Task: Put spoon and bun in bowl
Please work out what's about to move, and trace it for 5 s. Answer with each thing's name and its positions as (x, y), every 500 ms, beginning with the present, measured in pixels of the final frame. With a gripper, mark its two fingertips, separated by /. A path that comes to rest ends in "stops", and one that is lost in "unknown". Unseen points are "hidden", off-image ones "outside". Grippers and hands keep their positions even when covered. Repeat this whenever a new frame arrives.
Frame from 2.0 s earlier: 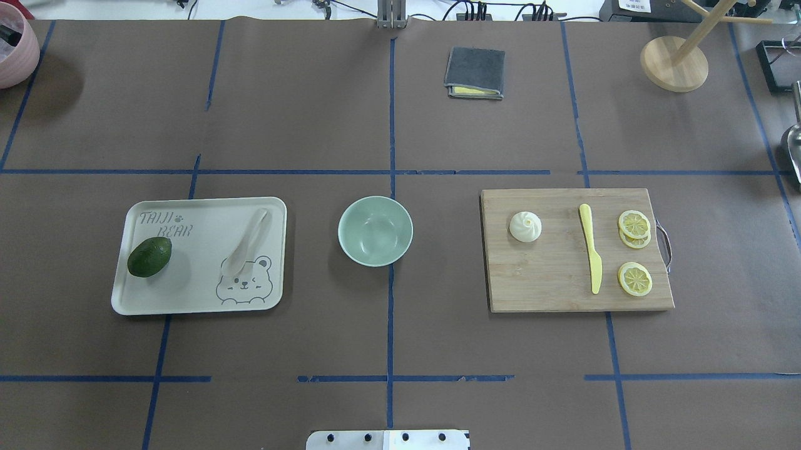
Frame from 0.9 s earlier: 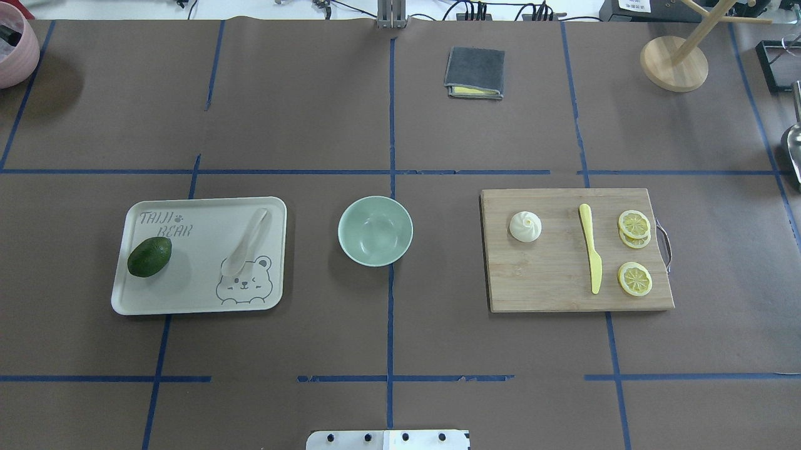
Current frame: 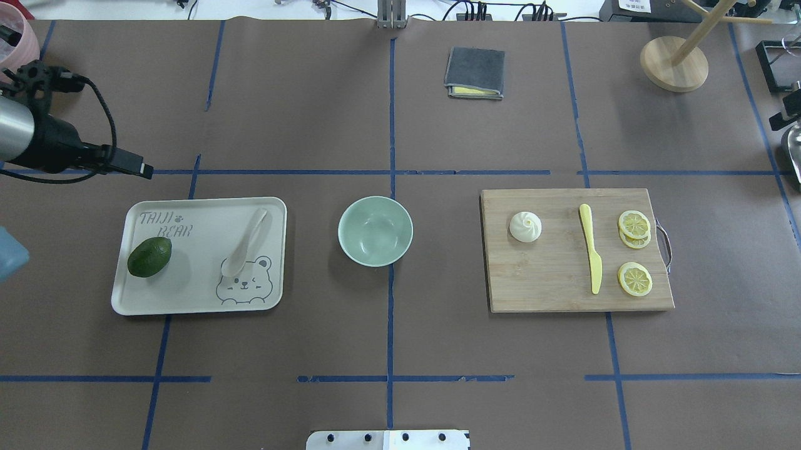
robot's left gripper: (109, 168)/(150, 173) (172, 195)/(214, 199) (206, 215)/(247, 220) (217, 223)/(257, 228) (226, 230)/(264, 234) (230, 234)/(265, 238) (233, 236)/(264, 240) (237, 238)/(261, 241) (244, 239)/(254, 240) (241, 235)/(250, 236) (253, 229)/(262, 230)
robot's right gripper: (772, 126)/outside (703, 143)/(751, 148) (661, 156)/(709, 161) (627, 166)/(675, 170) (601, 179)/(649, 181) (583, 187)/(631, 188) (573, 193)/(620, 193) (566, 194)/(613, 194) (559, 192)/(606, 192) (554, 195)/(601, 195) (529, 198)/(576, 196)

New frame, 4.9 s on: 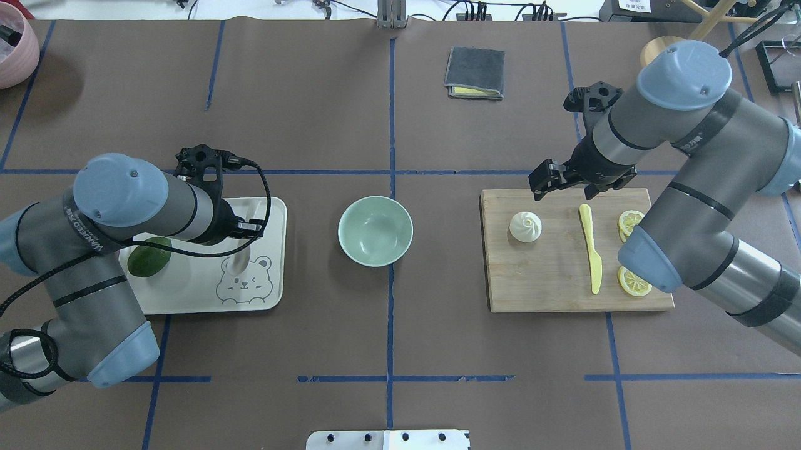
white ceramic spoon: (244, 238) (274, 230) (328, 214) (337, 214) (343, 214) (362, 215) (380, 216) (378, 221) stops
white steamed bun: (526, 226) (526, 226) (526, 226) (526, 226) (526, 225) (526, 219) (527, 214) (522, 208) (503, 199) (459, 201) (404, 211)
robot's left gripper: (245, 233)/(254, 234) (286, 218)/(296, 218) (323, 206)/(333, 204) (333, 205)/(343, 202) (354, 204)/(363, 201) (368, 209)/(377, 205) (373, 209)/(381, 205) (368, 204)/(377, 200) (334, 202)/(377, 183) (272, 172)/(320, 161) (172, 121)/(226, 122)
robot's right gripper: (537, 196)/(584, 195) (515, 208)/(561, 206) (503, 223)/(546, 220) (501, 225)/(543, 222) (513, 226)/(531, 225) (516, 218)/(527, 218) (521, 208)/(528, 208) (519, 204)/(525, 204) (499, 194)/(506, 194) (460, 186)/(467, 185) (401, 203)/(408, 203)

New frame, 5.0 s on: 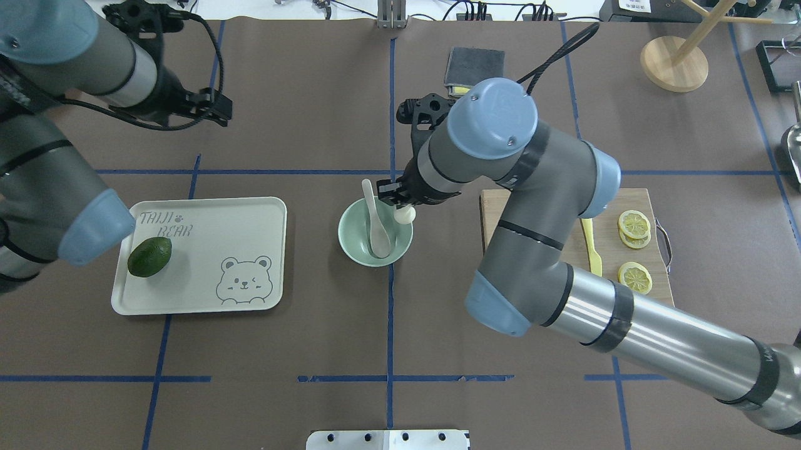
white steamed bun: (404, 211) (378, 217) (363, 221) (362, 230) stops
robot's left gripper: (172, 121)/(226, 122) (46, 77)/(108, 90) outside/(9, 83) outside outside outside outside outside outside outside outside
robot's right gripper: (401, 203)/(408, 203) (368, 213)/(375, 212) (356, 214)/(385, 212) (347, 214)/(396, 210) (349, 212)/(398, 208) (365, 202)/(415, 199) (446, 187)/(496, 181) (573, 165)/(623, 157) (740, 159)/(790, 147) outside outside

